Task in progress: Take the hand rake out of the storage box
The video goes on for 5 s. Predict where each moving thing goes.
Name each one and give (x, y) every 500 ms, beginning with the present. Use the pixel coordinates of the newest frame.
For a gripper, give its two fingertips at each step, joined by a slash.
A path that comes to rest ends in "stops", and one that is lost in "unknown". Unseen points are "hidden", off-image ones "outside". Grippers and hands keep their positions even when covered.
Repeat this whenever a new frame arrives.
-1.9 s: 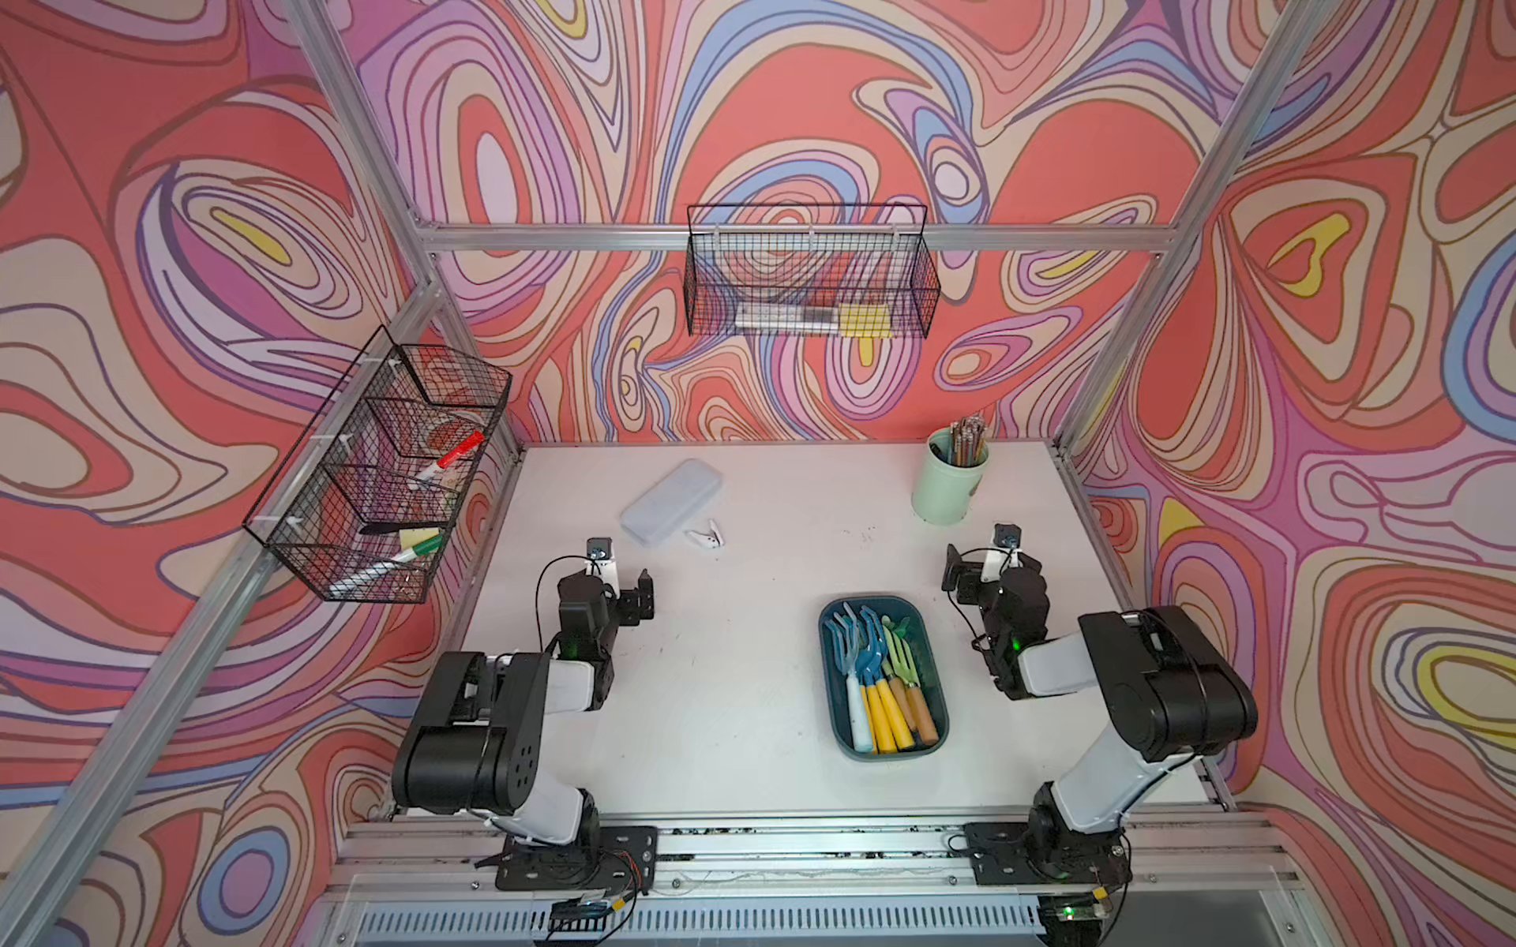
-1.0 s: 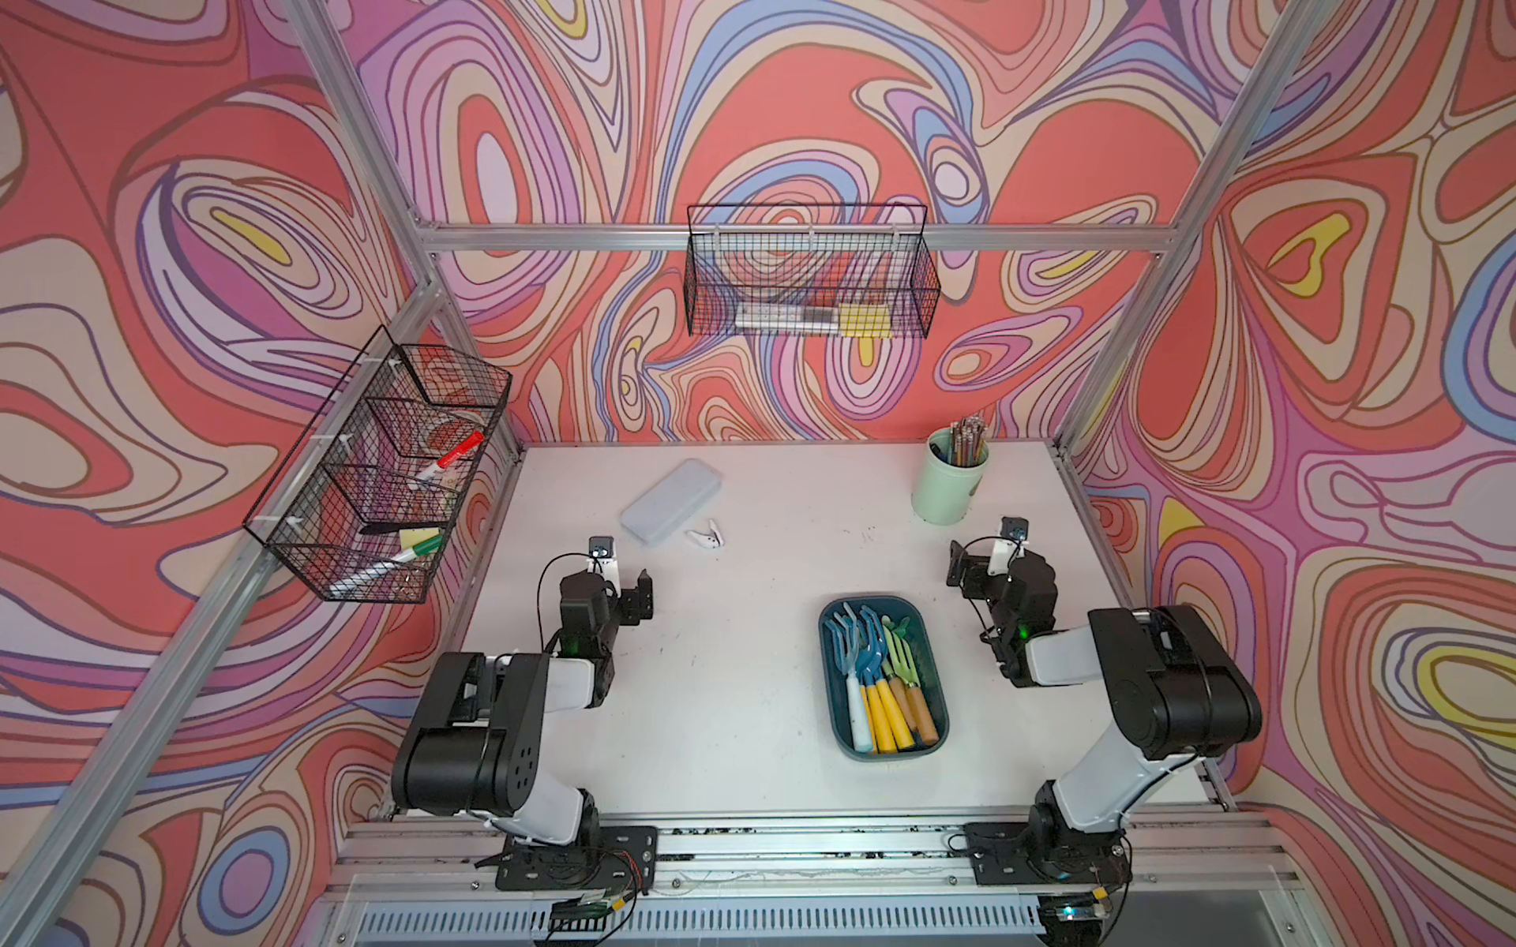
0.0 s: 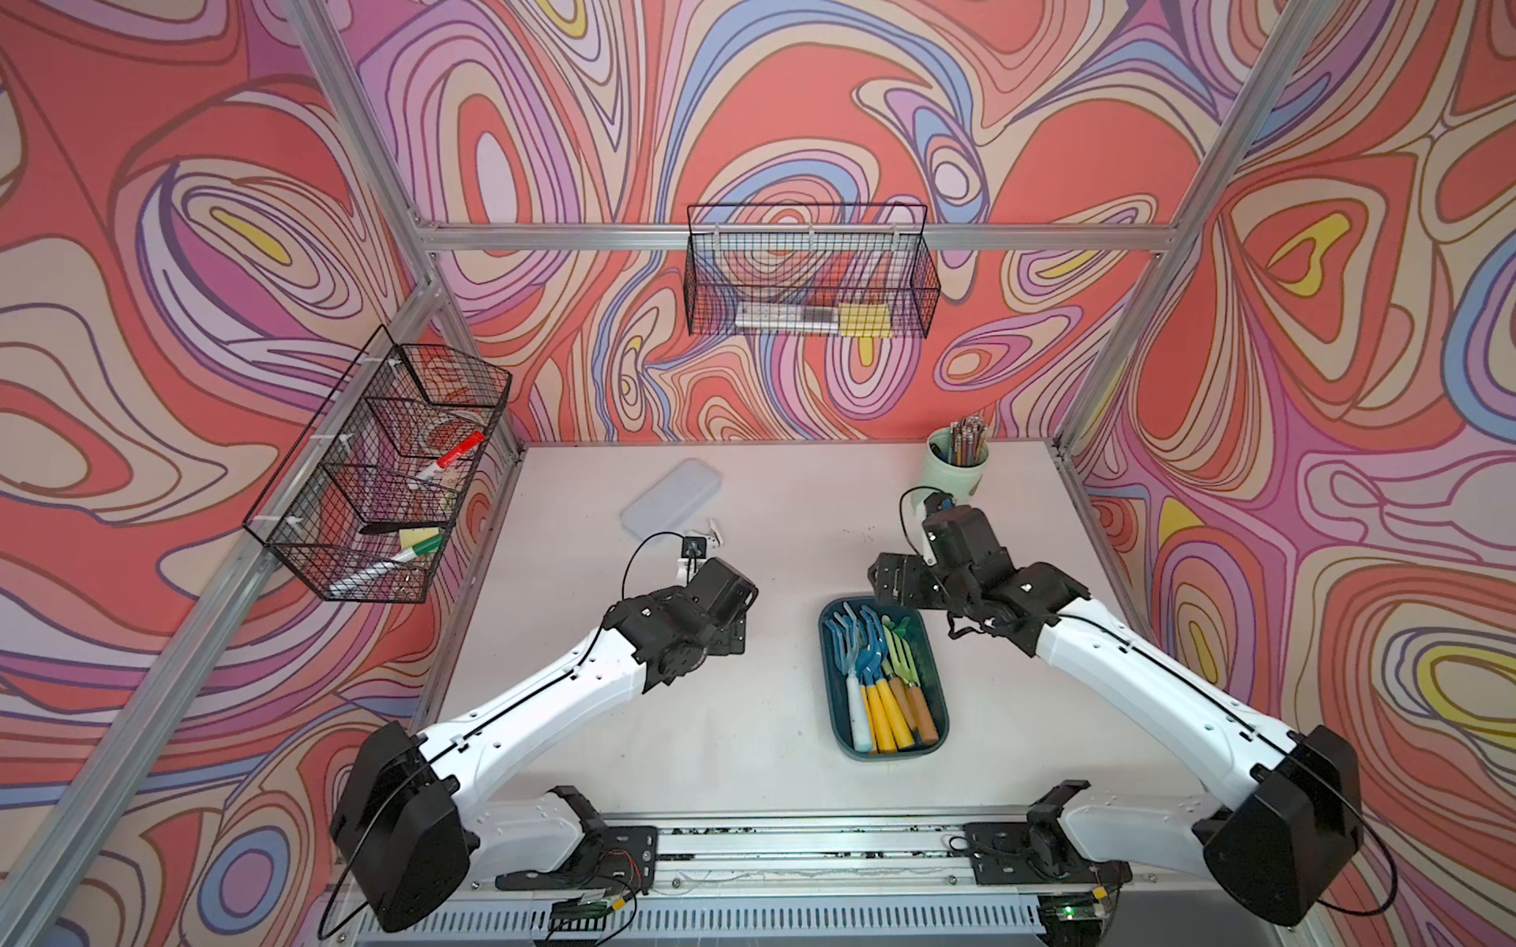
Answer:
light blue hand rake: (853, 677) (853, 677) (853, 677) (860, 675) (870, 646) (876, 604) (833, 572) (811, 560) (796, 559) (782, 563) (746, 595)
robot's left gripper: (664, 615)/(728, 617) (633, 607)/(698, 598) (635, 603)/(700, 595) (652, 610)/(717, 605) (670, 607)/(733, 604) (722, 597)/(777, 592) (765, 574)/(792, 567) (758, 564)/(774, 558) (759, 558)/(772, 552) stops
robot's right gripper: (873, 573)/(933, 577) (843, 685)/(882, 682) (843, 702)/(871, 702) (853, 697)/(868, 698) (860, 668)/(875, 669) (868, 634)/(882, 635) (821, 606)/(830, 606) (805, 597)/(812, 597) (795, 593)/(801, 594) (777, 602)/(783, 603) (769, 602)/(778, 604)

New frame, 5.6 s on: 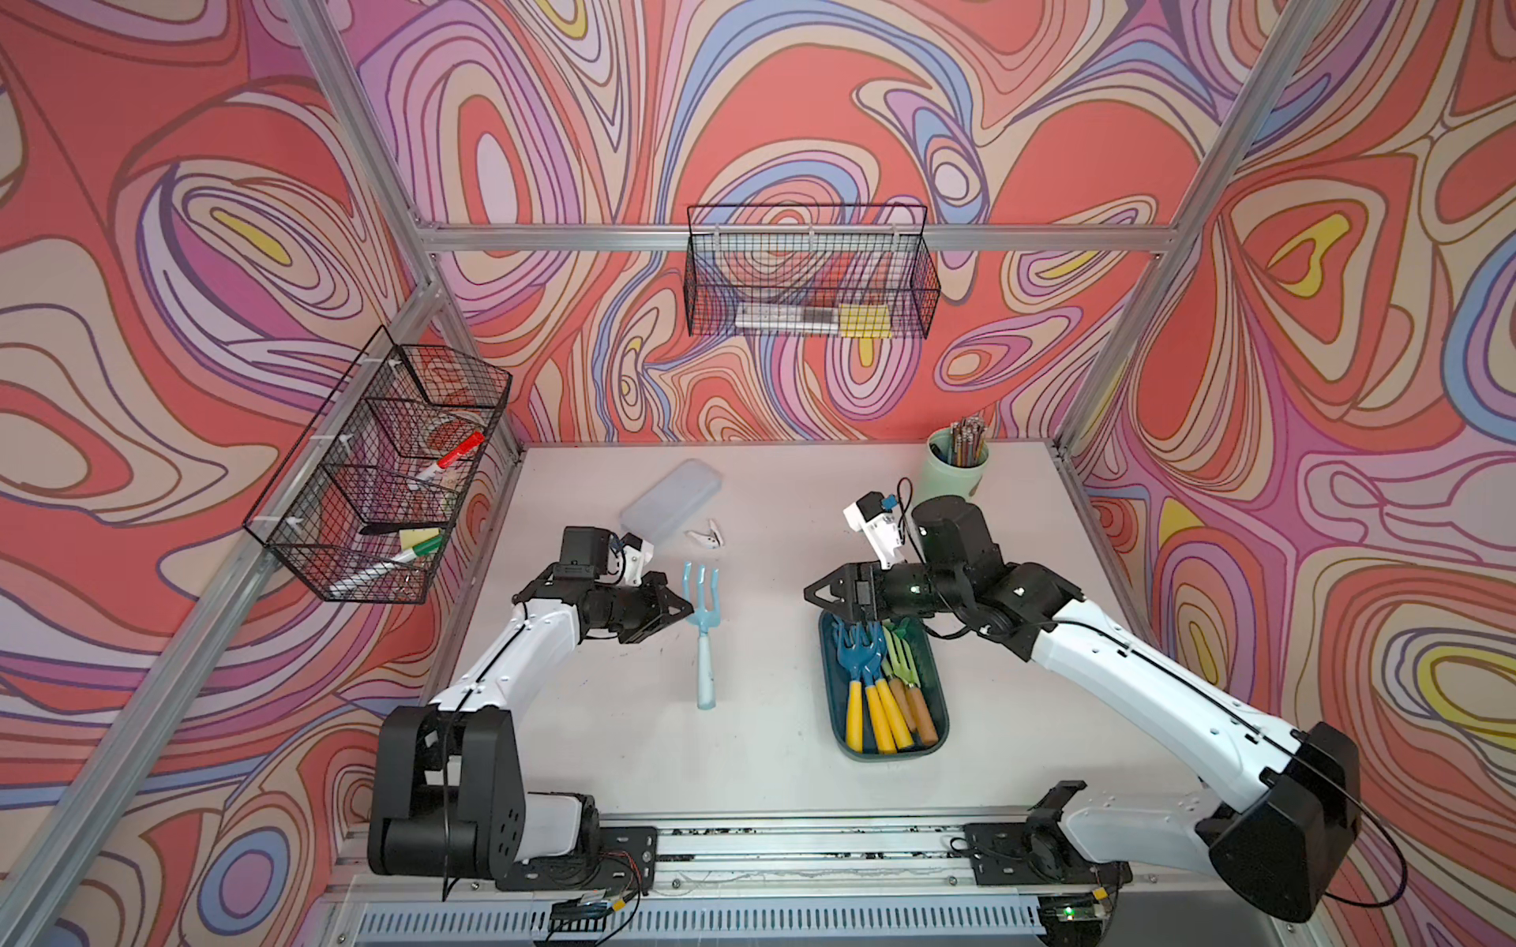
light blue hand rake: (704, 632) (662, 660) (650, 650) stops
blue rake with yellow handle: (855, 684) (855, 684) (855, 684) (855, 684) (855, 684) (855, 684) (855, 684) (855, 684) (860, 679) (867, 656) (857, 632)
robot's left gripper: (690, 610)/(692, 610) (649, 643)/(651, 642) (641, 629)/(643, 628) (637, 622)/(643, 618) (632, 628)/(646, 620) (629, 588)/(653, 580) (664, 615)/(692, 610) (673, 617)/(700, 613) (691, 616)/(719, 613) (722, 599)/(754, 601) (758, 591)/(786, 598)
robot's right gripper: (807, 594)/(831, 590) (814, 622)/(837, 618) (809, 618)/(831, 614) (801, 623)/(823, 618) (801, 622)/(823, 617) (846, 653)/(874, 653) (843, 697)/(869, 698) (840, 694)/(859, 697) (853, 690)/(864, 692) (862, 671)/(874, 671) (850, 649)/(860, 648)

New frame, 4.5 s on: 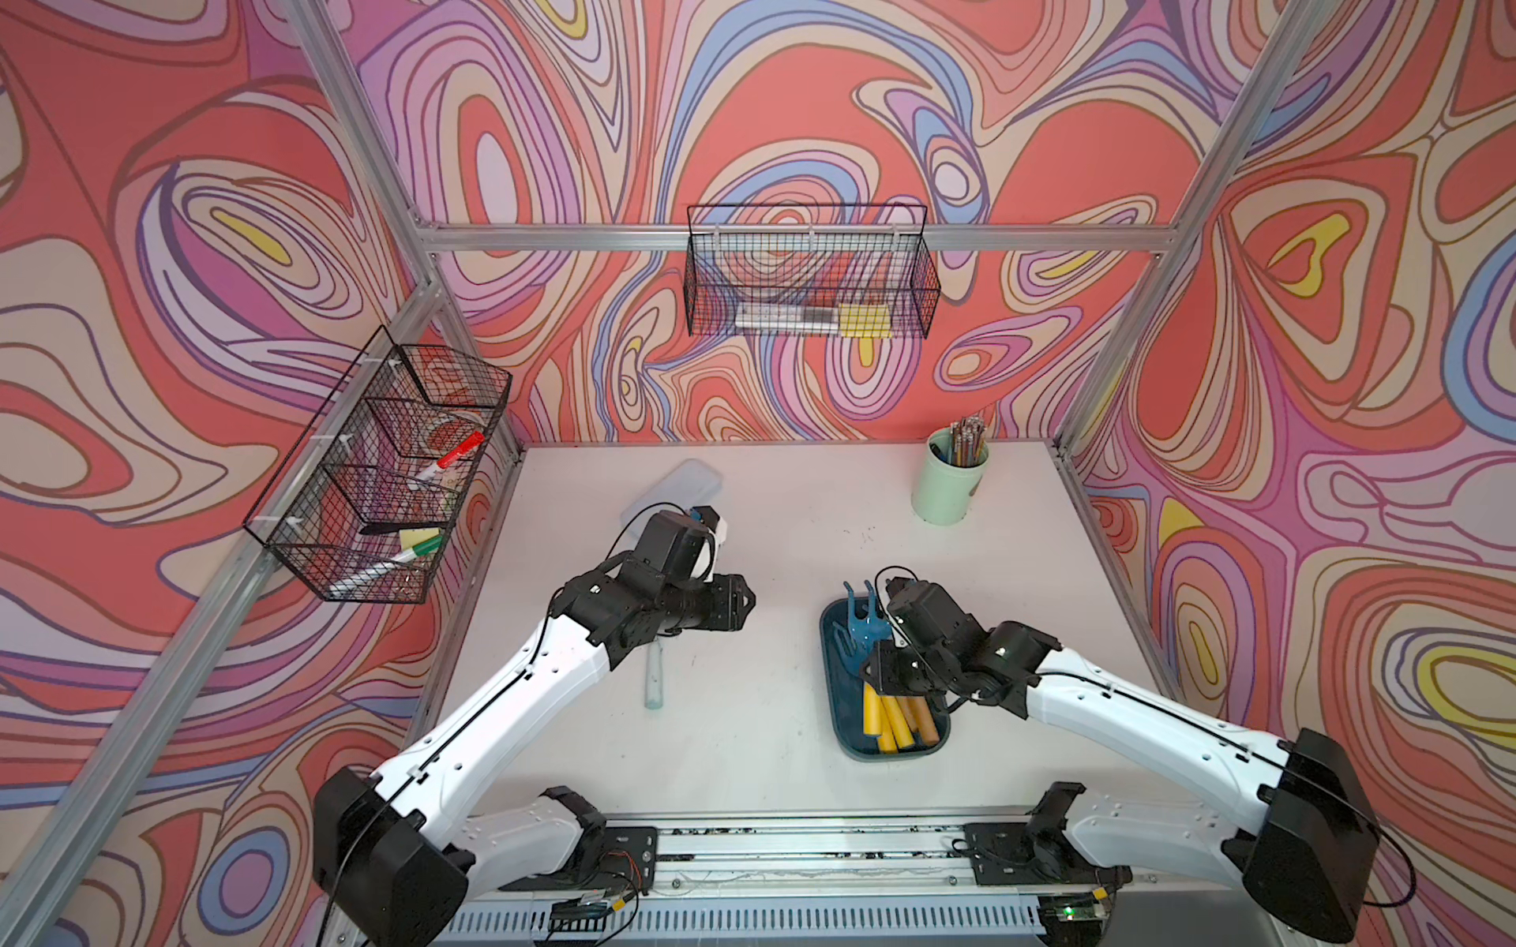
blue rake with yellow handle: (867, 656) (857, 632) (831, 618) (825, 618) (814, 621) (810, 627) (801, 630) (760, 611) (730, 637) (709, 642) (709, 649)
robot's left gripper: (722, 599)/(754, 601) (758, 591)/(786, 598) (766, 594)/(789, 595) (779, 587)/(798, 587) (788, 591)/(800, 590) (792, 595)/(796, 594) (786, 594)/(788, 594) (742, 580)/(744, 579) (714, 606)/(717, 605) (689, 614)/(692, 613) (696, 623)/(698, 622)
robot's right gripper: (862, 671)/(874, 671) (850, 649)/(860, 648) (823, 636)/(830, 635) (814, 636)/(820, 636) (805, 638)/(811, 638) (798, 648)/(804, 647) (799, 652)/(816, 650) (804, 652)/(825, 649) (806, 652)/(829, 649) (799, 645)/(822, 640) (797, 642)/(819, 637)

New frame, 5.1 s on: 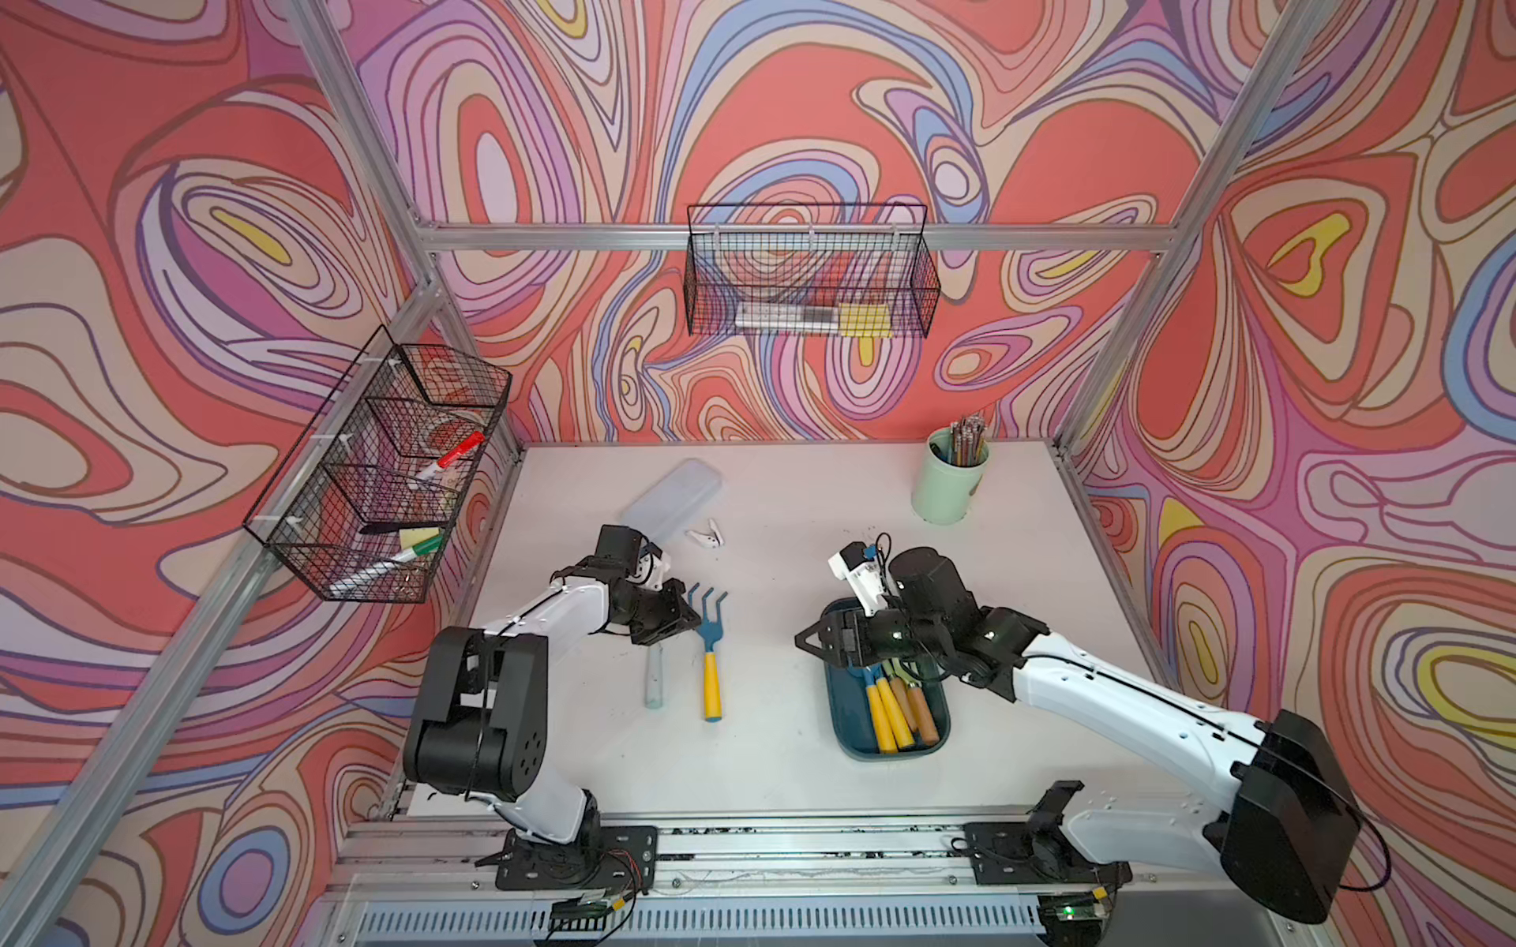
robot's left gripper: (697, 624)/(699, 622) (699, 615)/(701, 614) (692, 617)/(697, 614) (689, 623)/(697, 618) (685, 618)/(695, 613) (690, 591)/(705, 588) (696, 608)/(712, 605) stops
robot's right gripper: (798, 641)/(819, 636) (798, 643)/(819, 639) (801, 646)/(821, 641) (802, 645)/(822, 640) (805, 646)/(828, 642) (861, 672)/(894, 671) (898, 686)/(931, 682) (901, 695)/(932, 694) (901, 704)/(934, 705) (904, 703)/(921, 704) (902, 704)/(919, 705)

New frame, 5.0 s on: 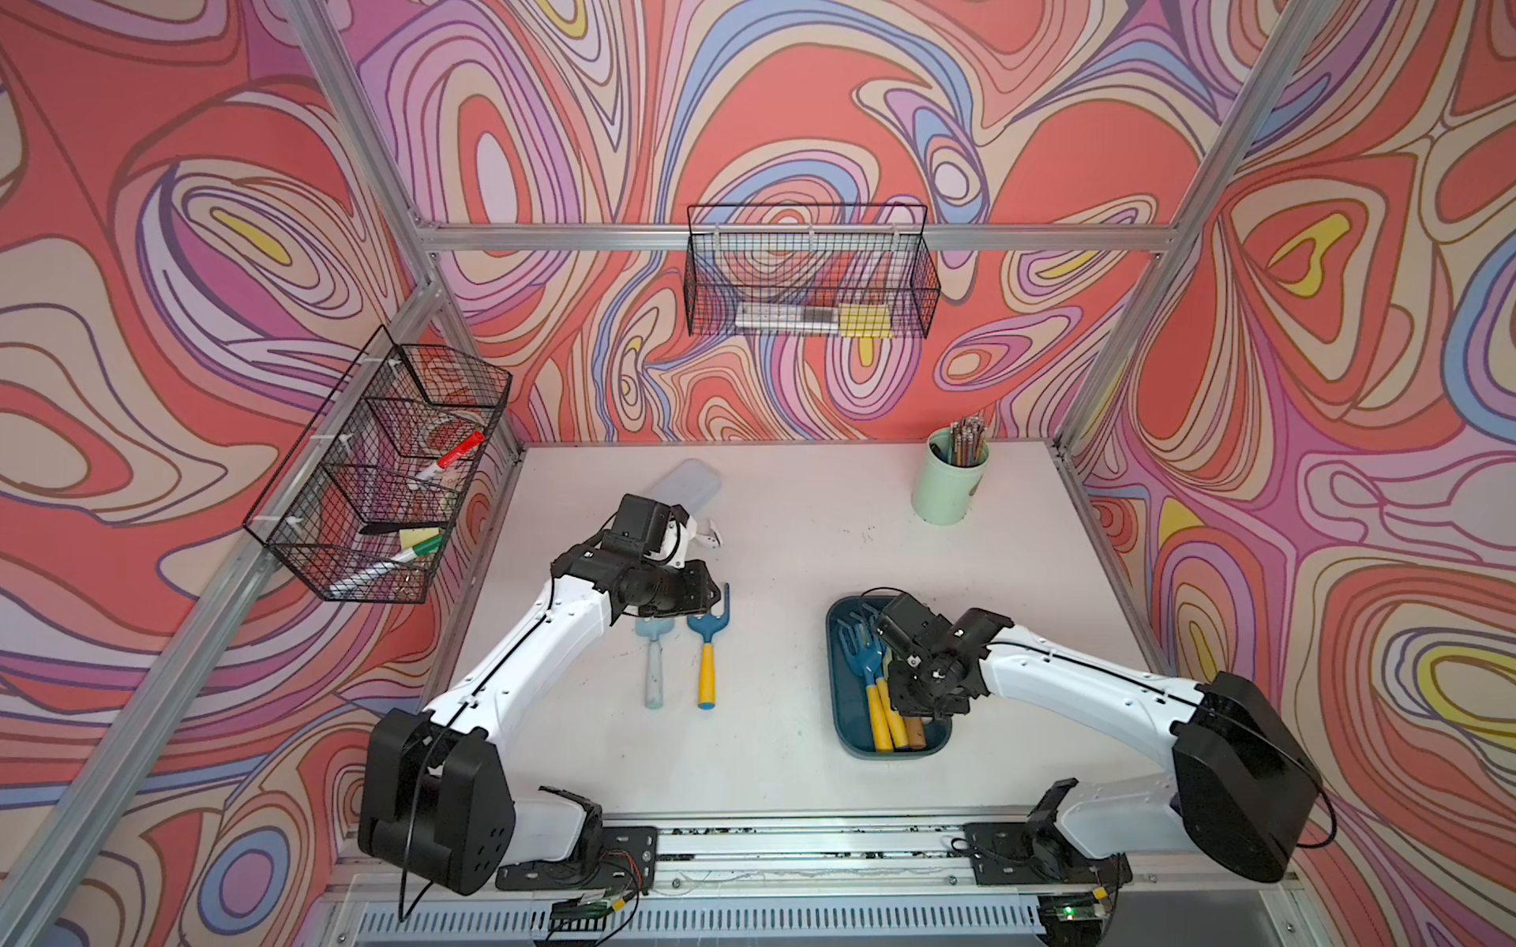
lime green rake with wooden handle: (902, 684) (902, 682) (878, 644) (783, 640) (751, 646) stops
robot's left gripper: (703, 599)/(719, 596) (703, 599)/(719, 596) (698, 593)/(715, 590) (673, 587)/(697, 584) (647, 589)/(673, 584) stops
robot's right gripper: (902, 704)/(920, 705) (906, 702)/(920, 703) (900, 666)/(915, 667) (757, 657)/(770, 654) (745, 666)/(758, 665) (756, 661)/(770, 663) (751, 659)/(764, 660) (745, 658)/(758, 659) (745, 658)/(758, 660) (748, 662)/(767, 665) (748, 662)/(772, 665)

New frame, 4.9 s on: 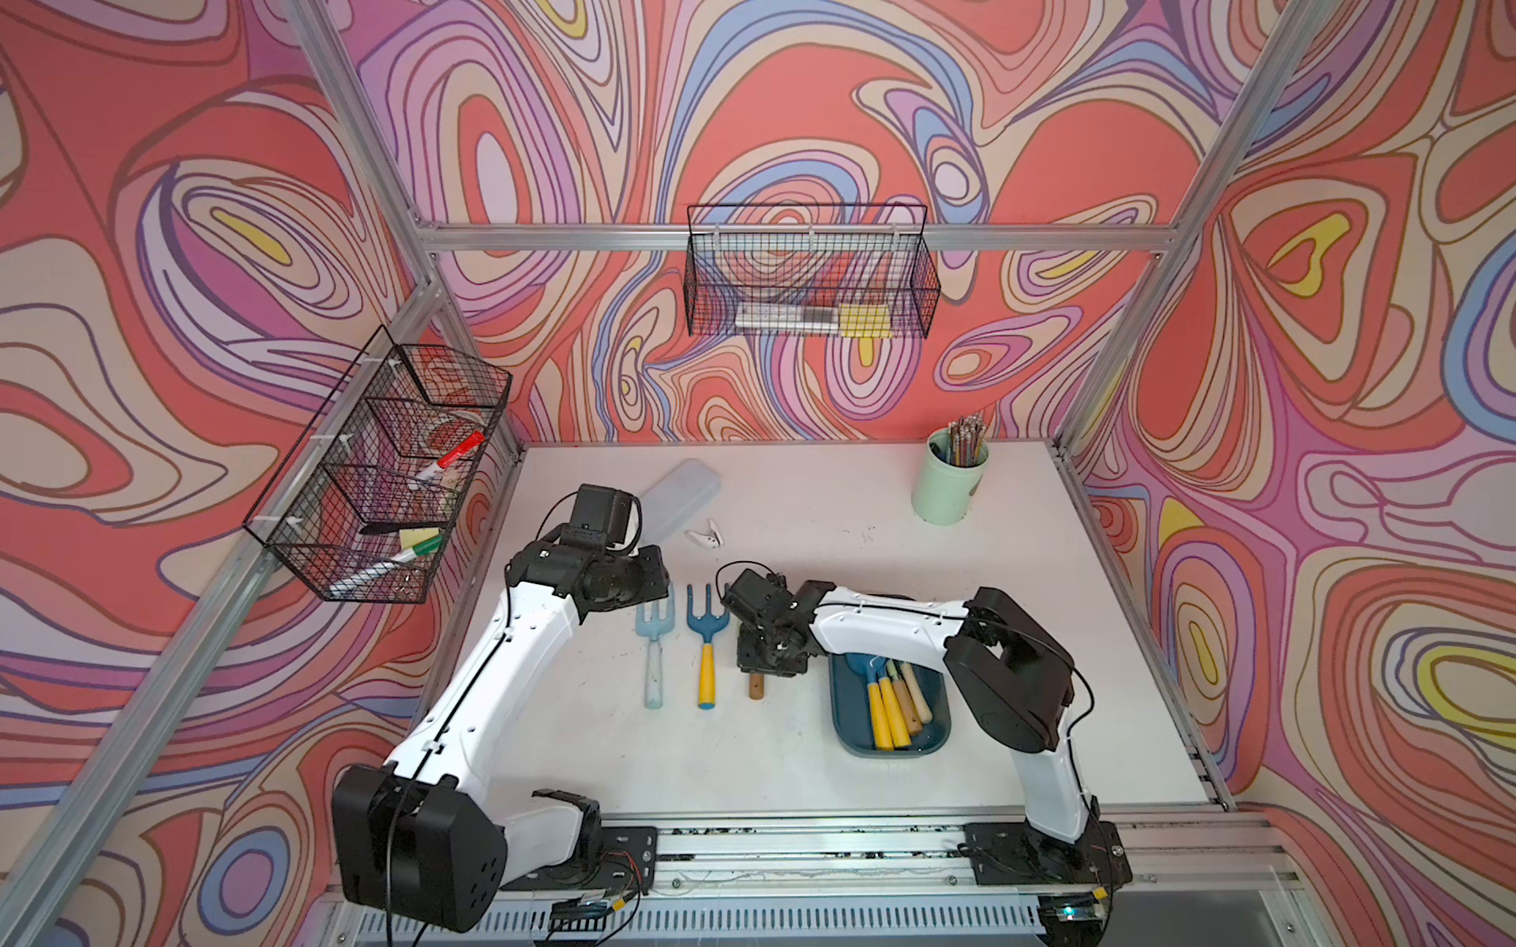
blue rake with yellow handle: (872, 687) (872, 687) (872, 687) (872, 687) (872, 687) (872, 687) (872, 687) (872, 687) (872, 687) (869, 668) (862, 621)
robot's left gripper: (642, 585)/(667, 578) (642, 586)/(668, 579) (652, 589)/(678, 583) (652, 584)/(679, 578) (652, 584)/(679, 578) (651, 583)/(678, 577) (660, 586)/(687, 582) (677, 584)/(705, 581) (676, 583)/(704, 580) (675, 582)/(703, 579) (695, 580)/(722, 577)
robot's right gripper: (747, 662)/(771, 665) (765, 658)/(795, 657) (791, 653)/(819, 650) (762, 671)/(787, 669) (757, 669)/(773, 670) (755, 669)/(784, 670) (866, 618)/(896, 625) (881, 655)/(905, 658) (857, 686)/(880, 688) (859, 688)/(872, 689) (861, 664)/(872, 665)

